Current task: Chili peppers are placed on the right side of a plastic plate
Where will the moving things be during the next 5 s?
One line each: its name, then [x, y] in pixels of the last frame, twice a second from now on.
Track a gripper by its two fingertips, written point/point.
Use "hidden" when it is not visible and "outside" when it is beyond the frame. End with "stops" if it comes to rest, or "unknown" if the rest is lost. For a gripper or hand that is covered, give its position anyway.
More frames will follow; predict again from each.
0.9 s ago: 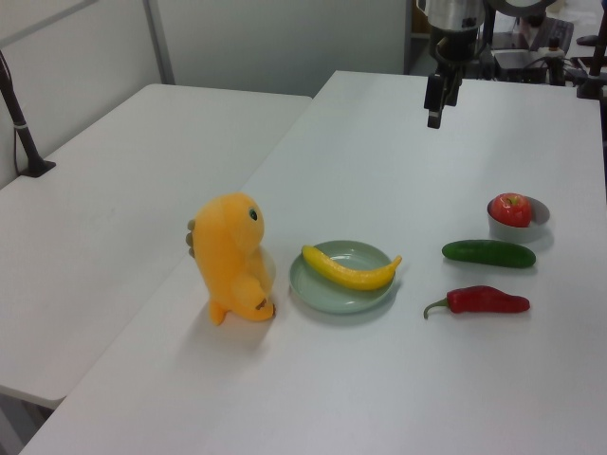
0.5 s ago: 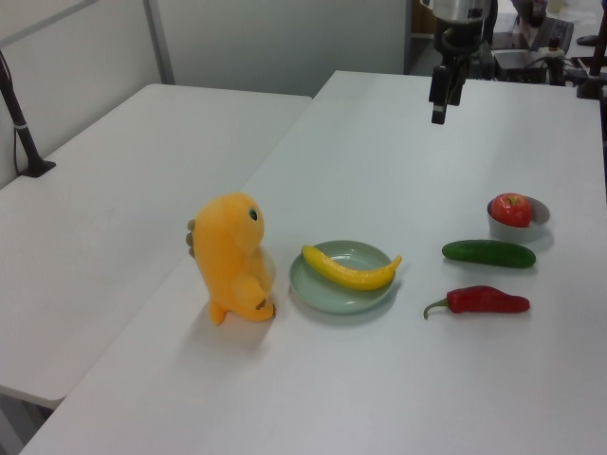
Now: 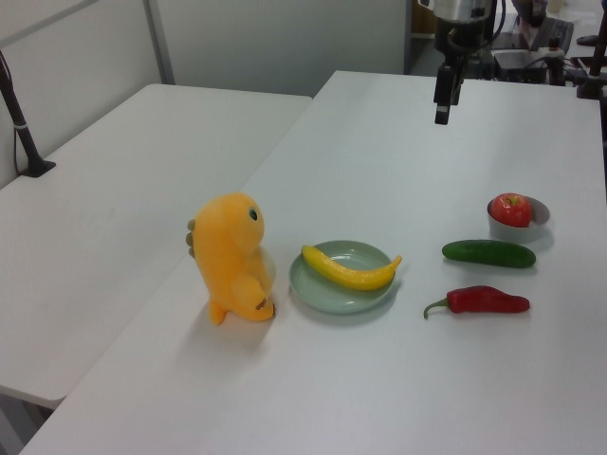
red chili pepper: [482, 300] [482, 300] [482, 300] [482, 300] [482, 300] [472, 293] [429, 238] [385, 199] [360, 200] [356, 212] [358, 235]
gripper: [452, 106]/[441, 123] [454, 128]/[448, 147] [482, 191]/[481, 217] [480, 250]/[478, 280] [484, 276]/[484, 308] [480, 297]/[481, 311] [444, 263]/[443, 276] [390, 183]/[383, 192] [363, 207]/[356, 216] [360, 210]/[353, 220] [365, 198]/[353, 223]

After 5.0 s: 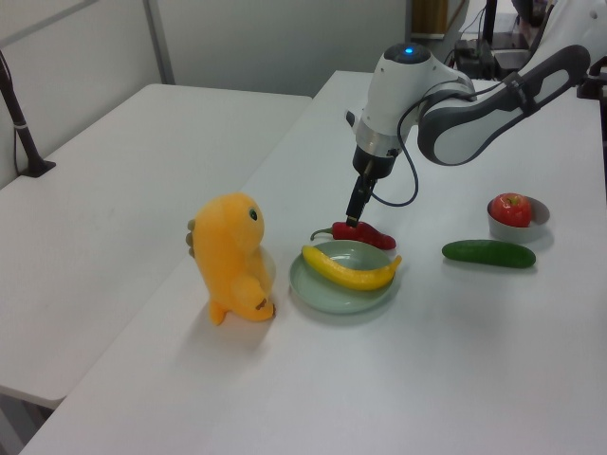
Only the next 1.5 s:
gripper: [365, 198]/[353, 223] [373, 173]/[359, 197] [425, 129]/[409, 150] [438, 106]/[417, 123]

